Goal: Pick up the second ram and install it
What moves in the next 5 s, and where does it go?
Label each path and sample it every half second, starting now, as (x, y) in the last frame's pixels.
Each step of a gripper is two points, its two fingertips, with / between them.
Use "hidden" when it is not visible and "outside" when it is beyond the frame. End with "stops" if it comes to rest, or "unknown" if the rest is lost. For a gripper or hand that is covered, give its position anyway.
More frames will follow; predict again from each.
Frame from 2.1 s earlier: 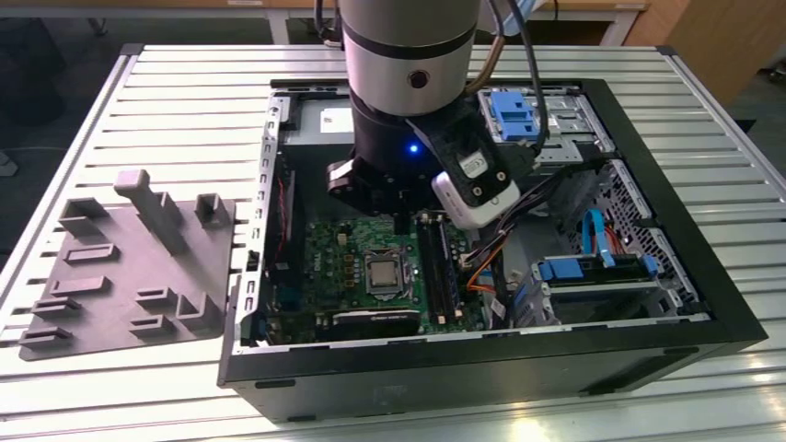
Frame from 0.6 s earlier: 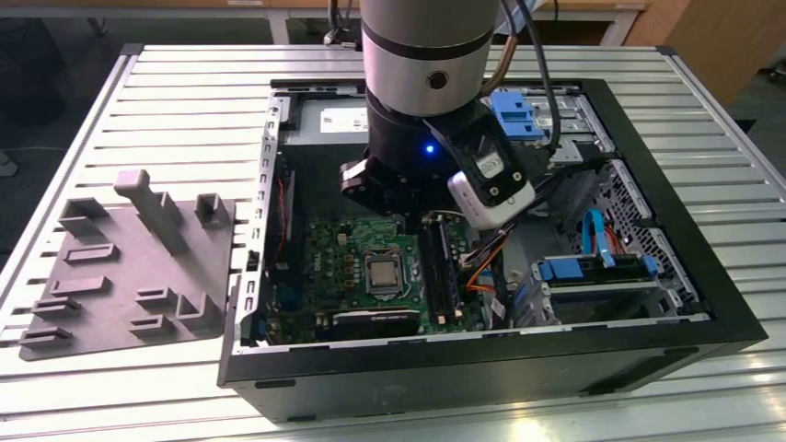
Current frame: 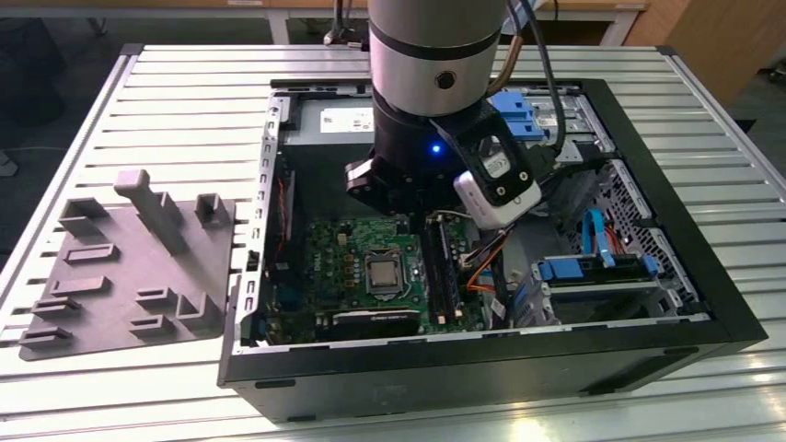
RAM stick: (418, 248) (420, 248) (425, 248) (427, 248) (429, 248) (431, 248) (432, 248) (434, 248) (437, 248) stops
gripper: (417, 231)/(415, 231) (420, 231)/(418, 231) (423, 231)/(421, 231) (426, 231)/(424, 231) (427, 231)/(425, 231) (428, 230)/(426, 231) (429, 230)/(427, 231) (431, 230)/(429, 230) (434, 230)/(432, 230) stops

